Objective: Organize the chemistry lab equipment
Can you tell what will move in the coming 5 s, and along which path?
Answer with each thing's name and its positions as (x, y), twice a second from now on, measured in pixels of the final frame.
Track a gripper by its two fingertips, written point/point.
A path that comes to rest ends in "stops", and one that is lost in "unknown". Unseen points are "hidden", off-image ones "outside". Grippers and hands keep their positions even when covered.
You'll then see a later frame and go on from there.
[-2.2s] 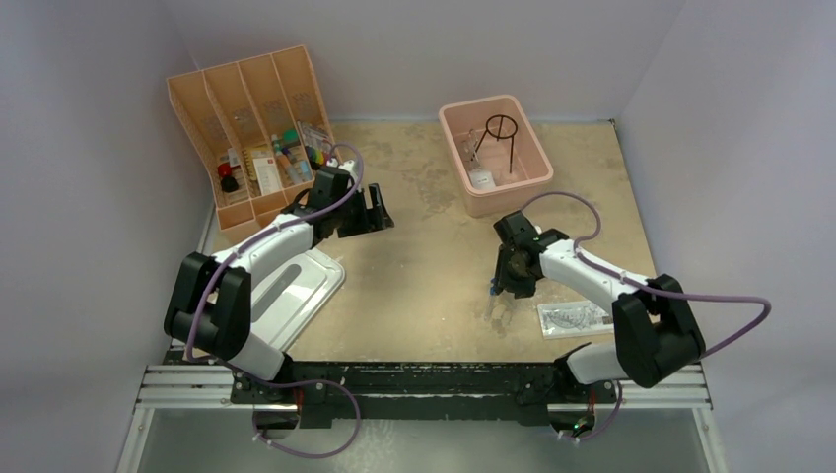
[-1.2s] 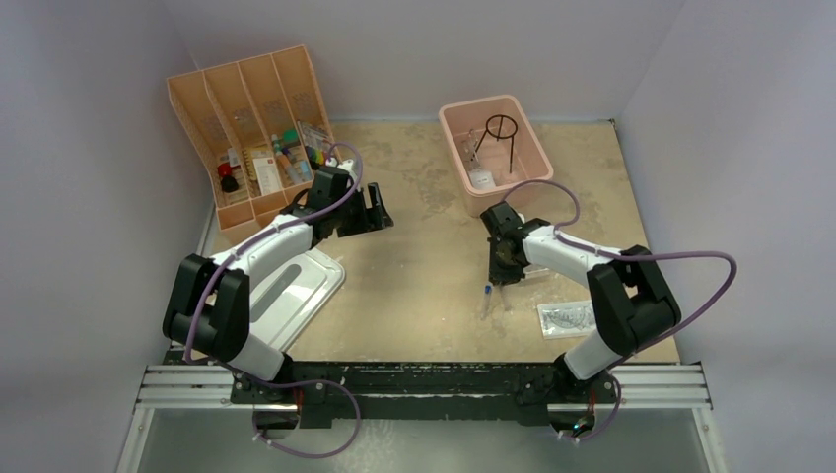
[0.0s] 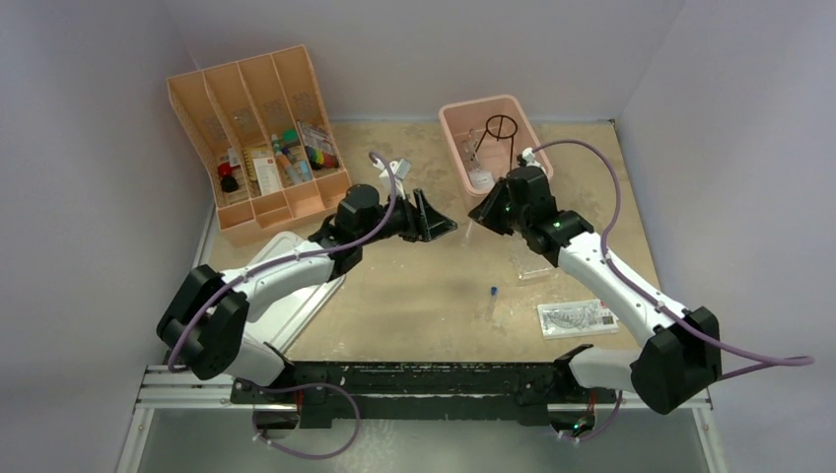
blue-capped test tube: (468, 231) (464, 225) (461, 220) (460, 221) (459, 225) (484, 222) (508, 222) (527, 231) stops
robot's left gripper: (441, 222)/(455, 224) (455, 227)/(463, 228) (461, 228)/(463, 228) (455, 230)/(457, 232) (452, 235)/(454, 237) (449, 228)/(455, 235) (426, 212)/(448, 222) (415, 217)/(437, 225) stops
robot's right gripper: (471, 214)/(475, 215) (465, 203)/(468, 205) (462, 201)/(469, 206) (459, 205)/(474, 214) (460, 212)/(467, 217) (465, 209)/(467, 210) (523, 202)/(526, 203) (544, 207)/(547, 208) (546, 210)/(549, 211) (548, 214)/(551, 216) (547, 216)/(549, 218)

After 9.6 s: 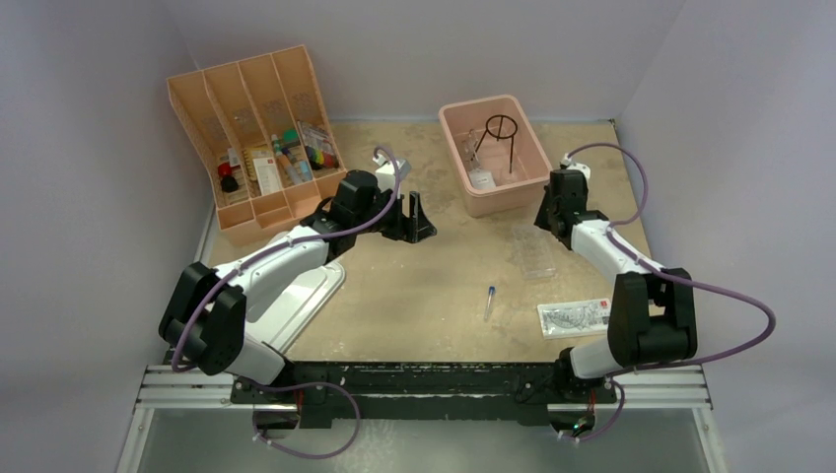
blue-capped test tube: (490, 302) (490, 302) (490, 302) (490, 302) (487, 303) (482, 295) (467, 259) (455, 233) (452, 230) (449, 236) (446, 242)
robot's left gripper: (414, 224)/(435, 230) (411, 223)/(435, 229) (395, 218)/(424, 222) (377, 226)/(410, 229) (372, 228)/(405, 229) (382, 233)/(412, 235) (421, 240)/(443, 244) (443, 241)/(454, 243) (450, 248)/(451, 249) (443, 252)/(444, 253) (439, 259)/(440, 261)
robot's right gripper: (542, 217)/(548, 219) (538, 206)/(559, 213) (521, 225)/(541, 233) (480, 270)/(494, 275) (480, 284)/(493, 288) (484, 283)/(486, 284) (470, 232)/(471, 233) (460, 211)/(462, 212) (456, 211)/(462, 216) (448, 218)/(460, 225) (447, 227)/(454, 231)

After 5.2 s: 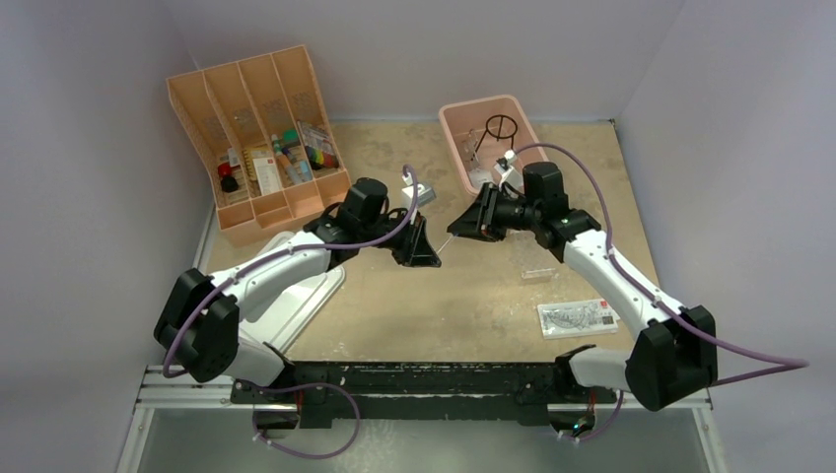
blue-capped test tube: (445, 243) (453, 243) (497, 241) (529, 240) (532, 239) (533, 236) stops
robot's left gripper: (439, 260)/(441, 262) (430, 247)/(443, 257) (417, 234)/(434, 242) (416, 235)/(433, 242) stops
robot's right gripper: (447, 230)/(451, 233) (460, 227)/(462, 228) (536, 218)/(539, 219) (553, 221)/(556, 222) (559, 218)/(562, 219) (553, 215)/(556, 216) (551, 214)/(554, 216) (551, 222)/(554, 224) (543, 222)/(552, 225) (543, 216)/(552, 220) (536, 213)/(556, 220)

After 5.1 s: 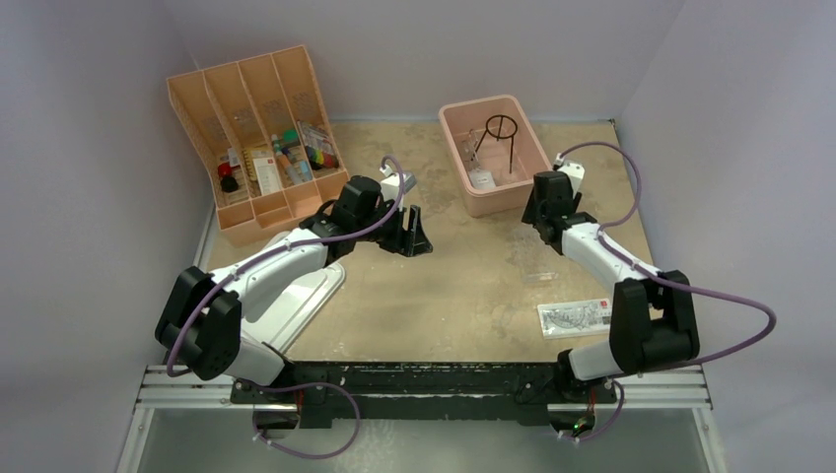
blue-capped test tube: (526, 233) (528, 233) (533, 233) (536, 233) (538, 235) (540, 236) (543, 239) stops
robot's left gripper: (414, 241)/(432, 247) (414, 241)/(432, 247) (414, 241)/(432, 247) (414, 241)/(432, 248) (414, 242)/(432, 248) (414, 242)/(432, 249) (414, 242)/(432, 249) (414, 242)/(432, 249) (415, 242)/(432, 249) (404, 238)/(424, 243) (314, 243)/(339, 233)
robot's right gripper: (535, 213)/(555, 219) (541, 215)/(559, 220) (545, 210)/(556, 213) (538, 214)/(547, 216) (541, 206)/(548, 206) (542, 210)/(545, 210) (544, 212)/(546, 212) (547, 217)/(549, 217) (547, 221)/(550, 221) (548, 196)/(565, 198) (495, 192)/(514, 193)

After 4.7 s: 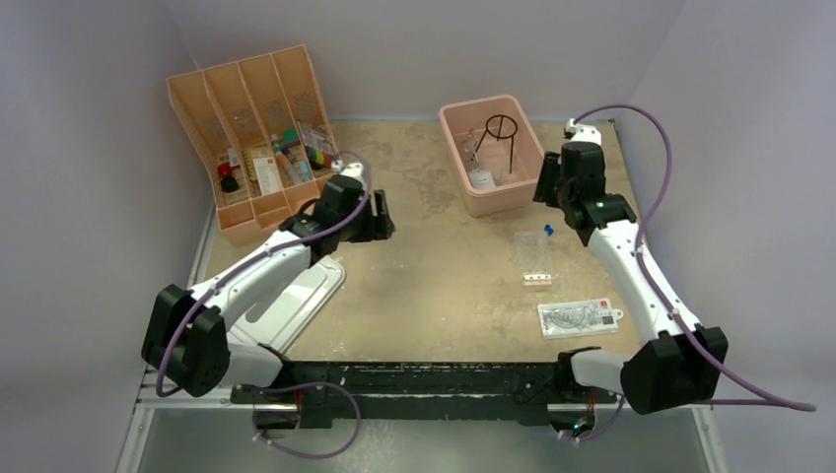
white plastic lid: (283, 293) (283, 293) (291, 293) (326, 289) (334, 287) (334, 287) (341, 285) (372, 279) (390, 282) (394, 287) (395, 289)
robot's left gripper: (368, 229)/(393, 227) (312, 251)/(327, 243) (328, 262)/(343, 253) (388, 267)/(400, 262) (362, 241)/(370, 237) (317, 246)/(326, 240) (311, 251)/(324, 243) (323, 248)/(350, 241) (344, 247)/(369, 242) (352, 261)/(374, 255) (352, 263)/(373, 258)
robot's right gripper: (539, 187)/(557, 190) (466, 202)/(484, 200) (447, 207)/(464, 204) (450, 222)/(466, 218) (428, 241)/(443, 235) (390, 274)/(404, 263) (402, 276)/(414, 267) (442, 258)/(455, 250) (422, 242)/(439, 233) (443, 280)/(459, 272) (449, 299)/(468, 286)

